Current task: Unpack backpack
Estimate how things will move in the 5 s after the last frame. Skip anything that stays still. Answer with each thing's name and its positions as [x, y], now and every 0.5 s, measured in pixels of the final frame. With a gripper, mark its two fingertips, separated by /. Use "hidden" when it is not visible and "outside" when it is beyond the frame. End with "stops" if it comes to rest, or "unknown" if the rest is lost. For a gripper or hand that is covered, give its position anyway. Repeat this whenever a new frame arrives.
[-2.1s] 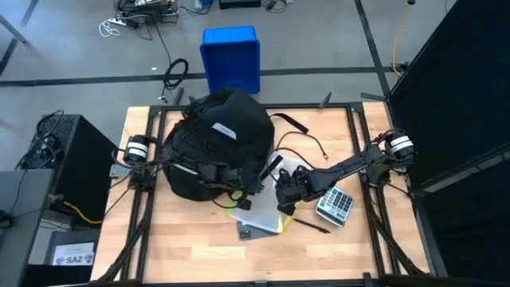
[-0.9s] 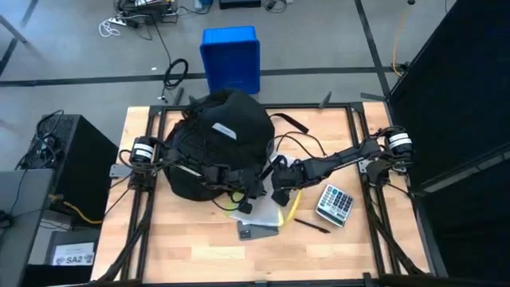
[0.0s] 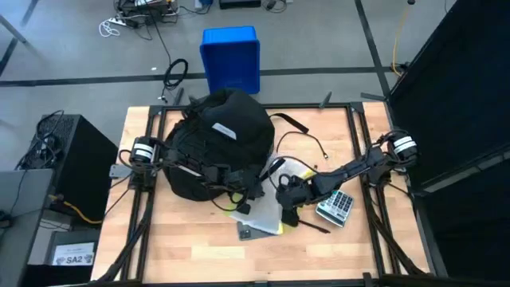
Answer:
right gripper: [280, 203]/[278, 195] [284, 201]/[283, 194] [284, 201]/[283, 194] [284, 203]/[283, 196] [285, 207]/[283, 199] [282, 204]/[280, 197] [275, 203]/[273, 195] [271, 203]/[270, 196] [268, 201]/[267, 195] [265, 195]/[265, 189] [273, 195]/[273, 190]

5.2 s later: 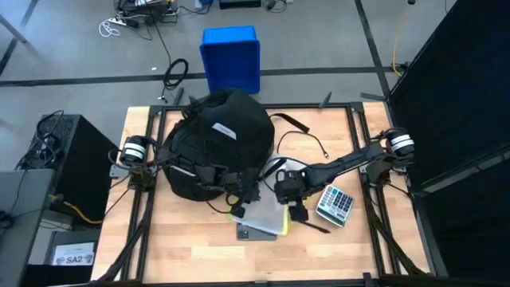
small white eraser: hidden [280, 164] [280, 165] [280, 165] [278, 164] [276, 161] [276, 161] [278, 161] [284, 164] [284, 171] [280, 180]
left gripper: [258, 199]/[259, 196] [257, 200]/[257, 197] [257, 200]/[257, 197] [258, 200]/[259, 196] [261, 196]/[262, 193] [264, 191]/[265, 188] [264, 177]/[265, 174] [265, 164]/[266, 161] [270, 160]/[271, 157] [271, 168]/[272, 165] [262, 176]/[263, 173]
right gripper: [277, 195]/[276, 191] [292, 203]/[292, 199] [298, 222]/[297, 218] [300, 231]/[298, 225] [294, 221]/[292, 214] [284, 204]/[282, 196] [280, 198]/[279, 190] [281, 200]/[279, 192] [288, 202]/[286, 194] stops

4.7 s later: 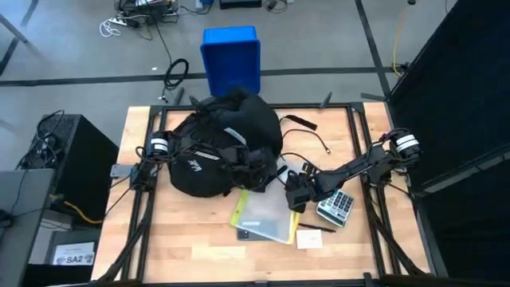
black backpack: [226, 144] [218, 146] stops
translucent pouch with yellow edges: [269, 201] [265, 207] [259, 208] [258, 207] stops
small white eraser: [283, 174] [277, 184] [273, 184] [273, 185] [273, 185] [279, 188] [289, 192] [298, 196] [306, 201] [310, 203] [310, 203]
left gripper: [270, 172]/[271, 169] [257, 179]/[257, 175] [233, 176]/[234, 173] [242, 177]/[243, 173] [258, 178]/[259, 175] [264, 180]/[265, 177] [264, 182]/[265, 179] [263, 183]/[264, 179] [261, 181]/[261, 178] [252, 187]/[253, 181] [241, 195]/[242, 187]
right gripper: [289, 203]/[288, 195] [286, 199]/[284, 191] [284, 195]/[284, 186] [281, 192]/[281, 184] [277, 190]/[277, 183] [280, 191]/[281, 185] [288, 195]/[289, 188] [296, 199]/[297, 192] [303, 205]/[303, 197] [297, 208]/[296, 198] [287, 204]/[285, 194]

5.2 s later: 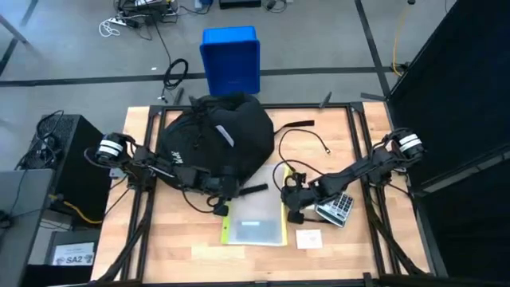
translucent pouch with yellow edges: [255, 205] [253, 204] [237, 217] [234, 219] [234, 219] [232, 218] [228, 218] stops
left gripper: [237, 198]/[238, 189] [233, 196]/[233, 193] [223, 203]/[224, 200] [225, 205]/[226, 202] [226, 206]/[227, 201] [221, 206]/[223, 199] [221, 202]/[223, 195] [224, 202]/[225, 196] [228, 205]/[229, 200] [223, 200]/[225, 194] [226, 198]/[227, 192]
right gripper: [284, 202]/[282, 192] [280, 197]/[278, 187] [279, 196]/[278, 187] [280, 201]/[278, 191] [273, 215]/[274, 205] [269, 213]/[270, 203] [267, 212]/[268, 203] [264, 208]/[267, 201] [264, 209]/[266, 202] [263, 210]/[265, 204] [260, 200]/[261, 196]

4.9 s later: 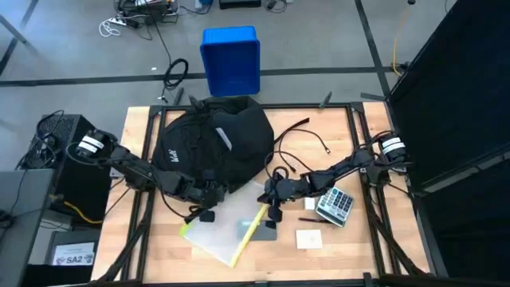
translucent pouch with yellow edges: [226, 218] [234, 215] [248, 211] [248, 211] [249, 211] [249, 211] [247, 211] [245, 210] [244, 210] [246, 210] [248, 209]
left gripper: [225, 198]/[226, 191] [229, 199]/[230, 194] [232, 200]/[233, 196] [234, 201]/[235, 197] [235, 201]/[236, 198] [236, 200]/[236, 197] [236, 200]/[237, 197] stops
right gripper: [257, 201]/[258, 198] [270, 195]/[270, 191] [281, 189]/[281, 185] [282, 198]/[282, 192] [281, 205]/[282, 197] [279, 208]/[280, 201] [275, 210]/[276, 205] [271, 213]/[272, 209] [270, 217]/[270, 213] [271, 216]/[272, 212] [275, 211]/[275, 208]

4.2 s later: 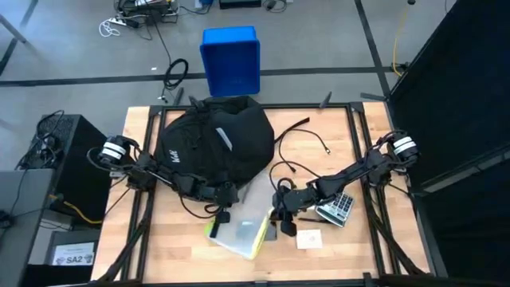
translucent pouch with yellow edges: [244, 210] [247, 209] [250, 208] [252, 207] [253, 205] [252, 202] [259, 201] [261, 203] [258, 204] stops
left gripper: [237, 201]/[237, 198] [239, 201]/[239, 198] [241, 201]/[241, 198] [242, 200]/[243, 197] [240, 193]/[241, 190] [240, 183]/[241, 179] [249, 186]/[250, 183] [252, 193]/[253, 188] [245, 203]/[246, 197] [236, 212]/[237, 208] [231, 207]/[230, 201]
right gripper: [269, 219]/[270, 215] [273, 214]/[273, 210] [276, 210]/[276, 206] [279, 205]/[279, 201] [280, 202]/[280, 198] [282, 193]/[282, 189] stops

